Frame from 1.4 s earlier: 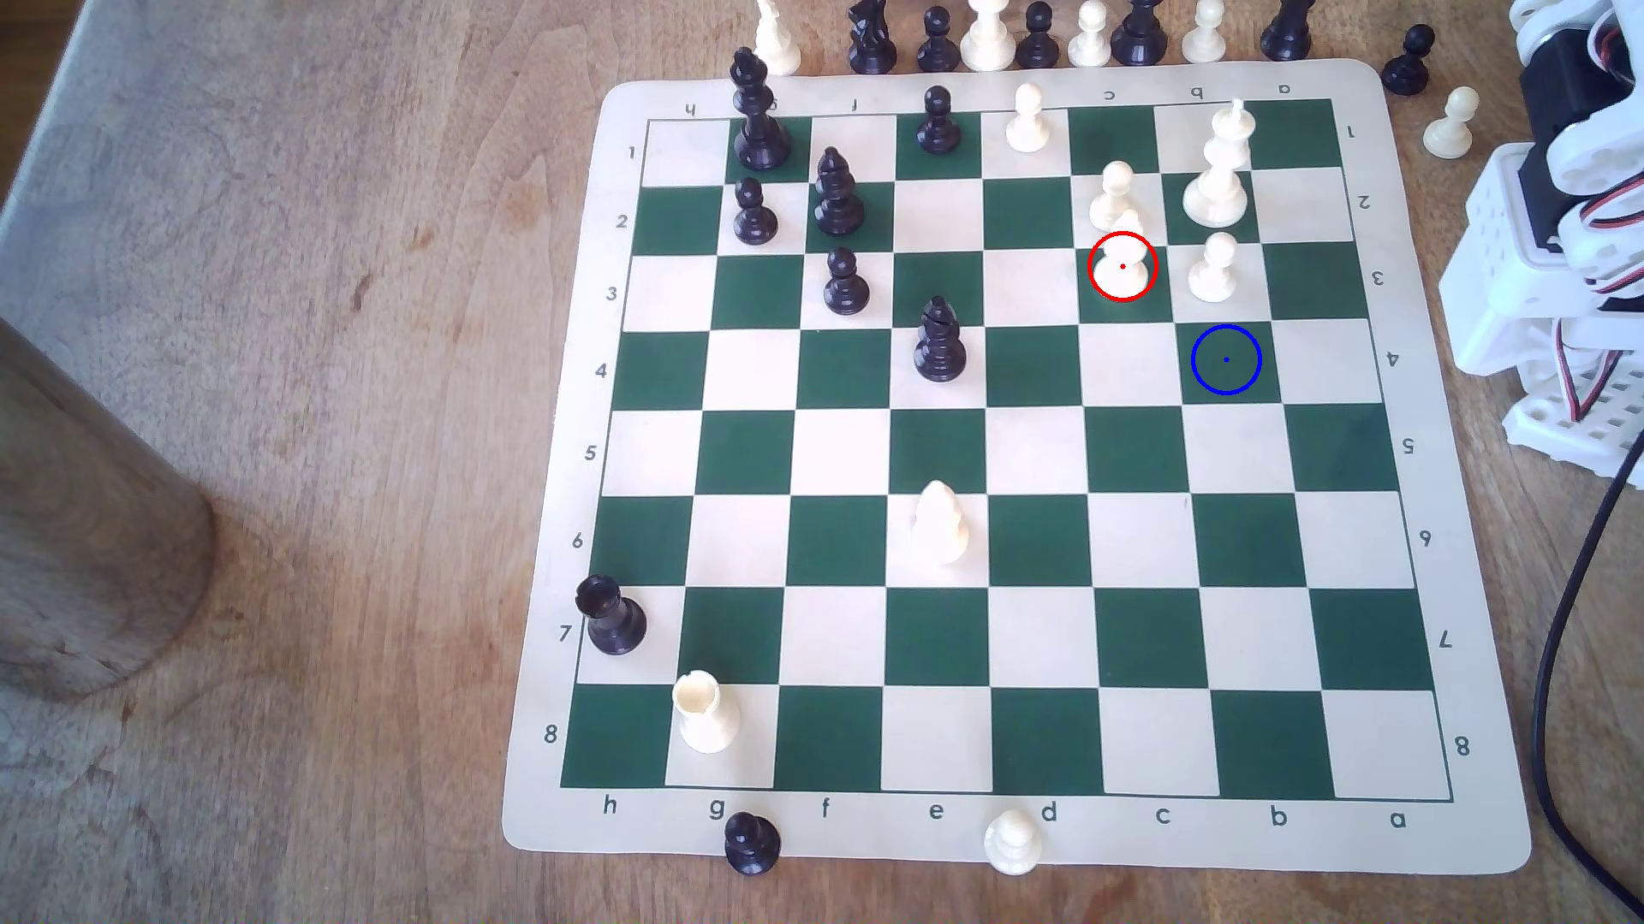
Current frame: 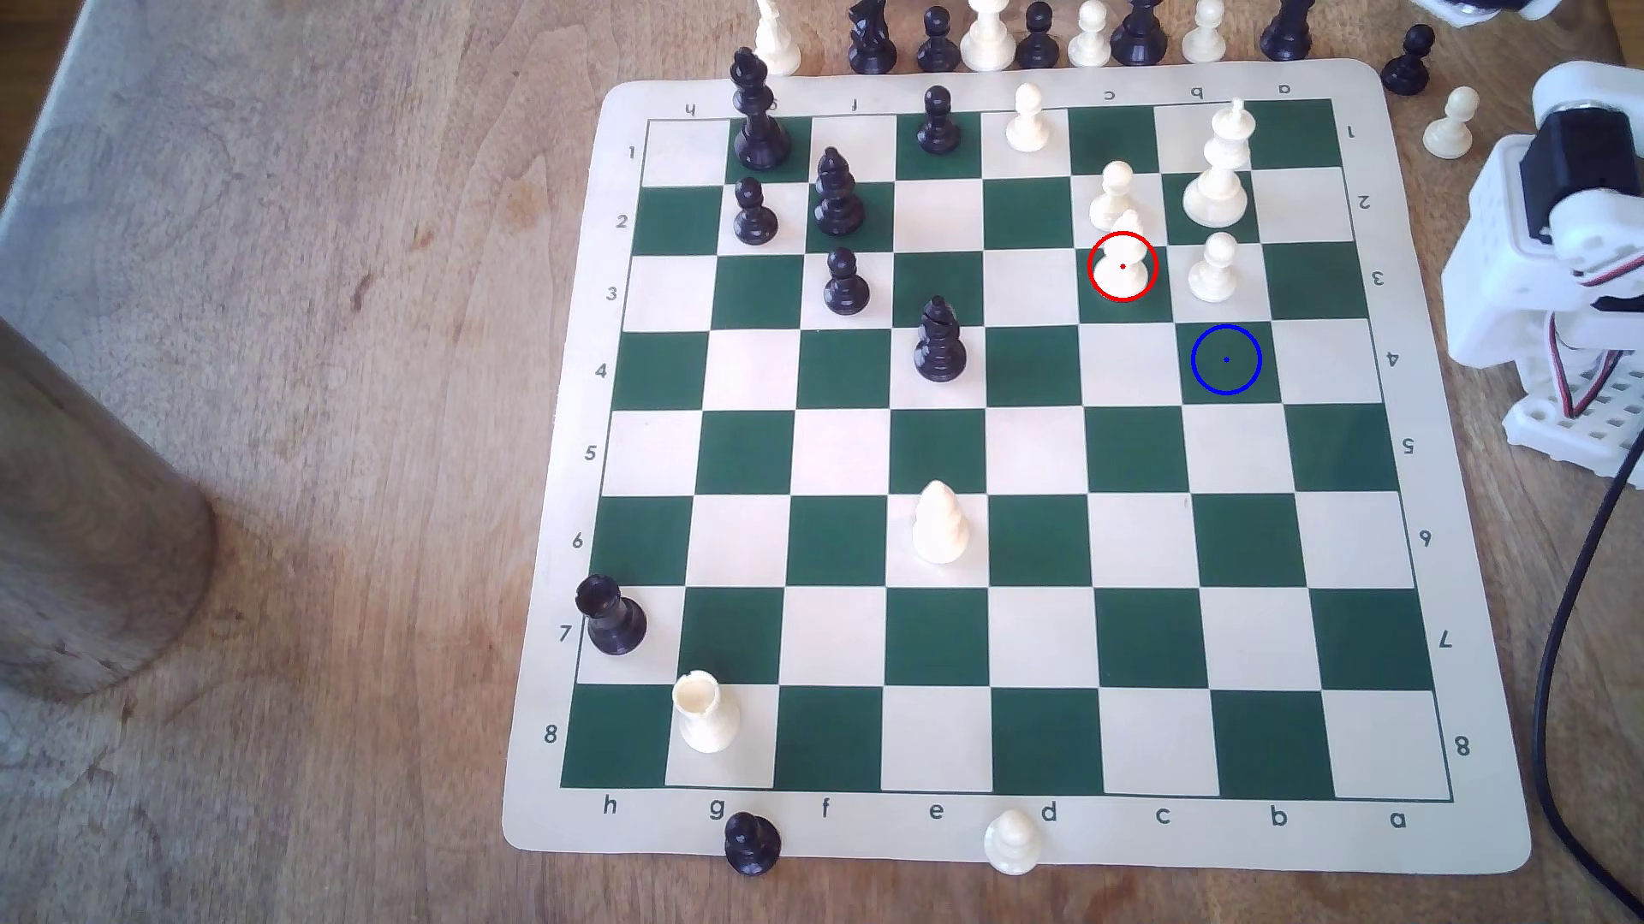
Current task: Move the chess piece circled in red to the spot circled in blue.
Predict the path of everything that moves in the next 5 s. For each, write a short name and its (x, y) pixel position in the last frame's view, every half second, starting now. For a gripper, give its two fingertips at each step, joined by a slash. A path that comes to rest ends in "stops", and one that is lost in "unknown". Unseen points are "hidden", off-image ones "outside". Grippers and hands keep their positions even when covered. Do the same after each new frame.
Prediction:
gripper: outside (1148, 53)/(1148, 52) (1164, 153)/(1165, 150) (1128, 179)/(1151, 148) (1146, 255)/(1174, 218) (1129, 284)/(1153, 250) (1096, 268)/(1117, 240) (1083, 246)/(1099, 226) (1077, 257)/(1090, 241) (1092, 269)/(1120, 231) (1112, 288)/(1136, 249)

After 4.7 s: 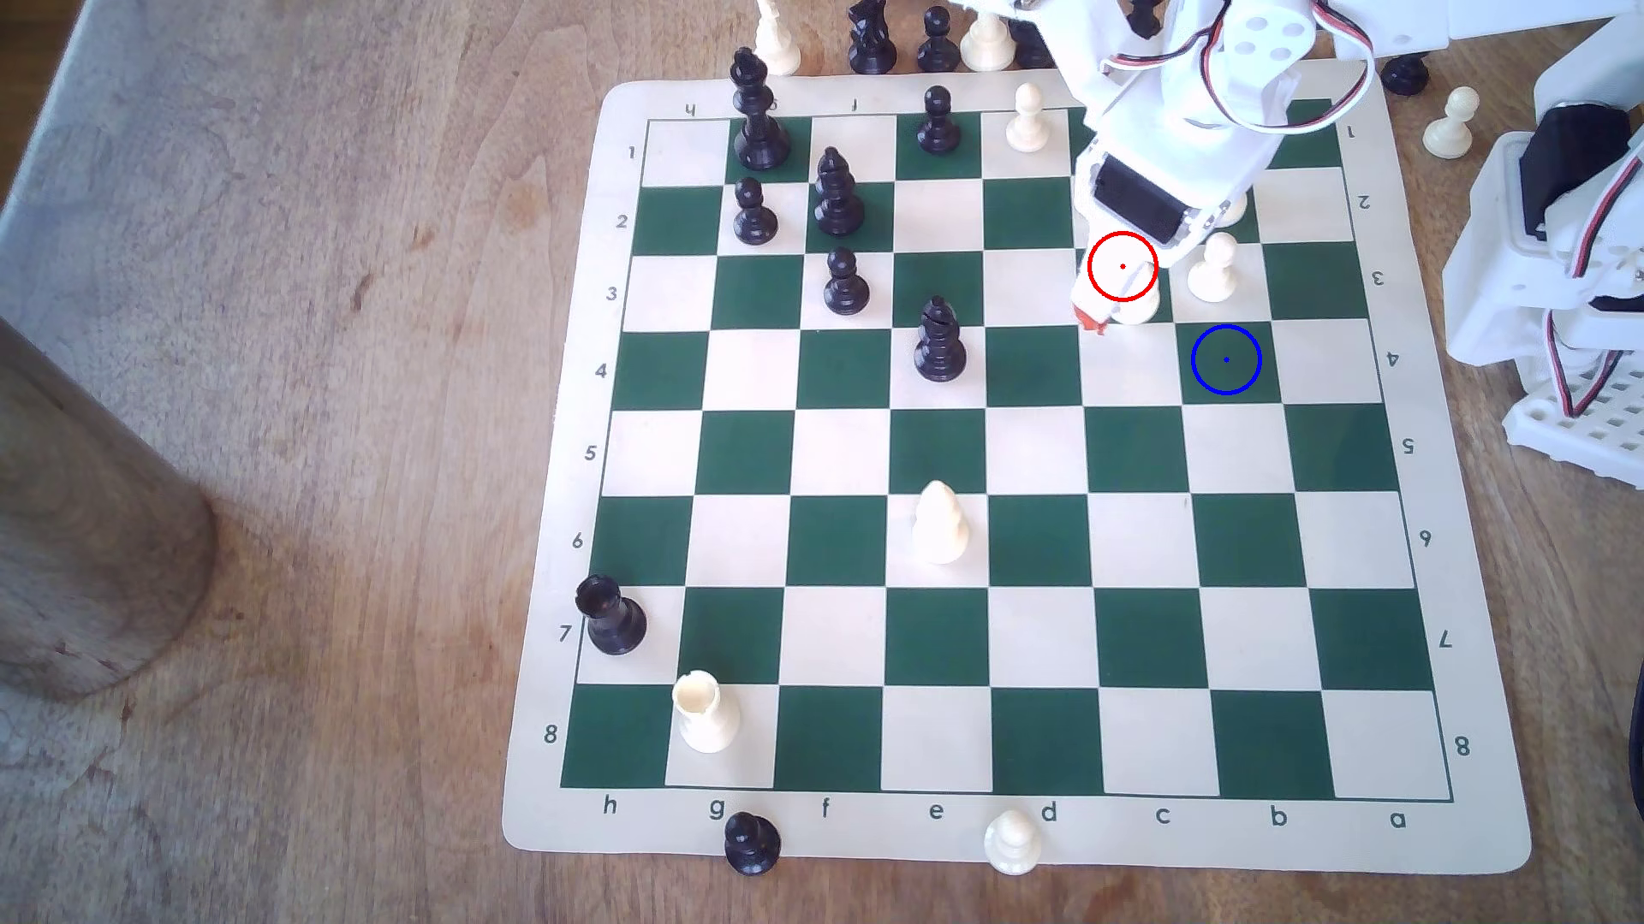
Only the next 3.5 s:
white chess piece: (1130, 282) (1133, 285) (1135, 285) (1133, 282) (1187, 317) (1232, 347) stops
gripper: (1115, 295)/(1140, 254) (1114, 284)/(1135, 248) (1136, 306)/(1154, 268) (1133, 295)/(1139, 282) (1135, 243)/(1142, 229) (1261, 361)/(1262, 345) (1239, 357)/(1240, 342) (1234, 350)/(1237, 323)

